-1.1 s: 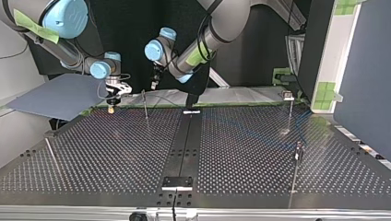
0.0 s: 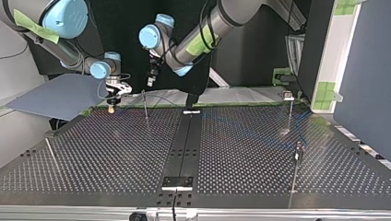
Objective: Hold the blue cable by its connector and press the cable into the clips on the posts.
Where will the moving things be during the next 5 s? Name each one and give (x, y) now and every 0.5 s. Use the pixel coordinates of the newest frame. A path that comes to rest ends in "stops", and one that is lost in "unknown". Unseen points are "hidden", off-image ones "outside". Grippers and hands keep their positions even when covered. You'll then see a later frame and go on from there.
robot's left gripper: (152, 82) (154, 80) (154, 75) (159, 68) (168, 61) (175, 58) (183, 55) (191, 52) stops

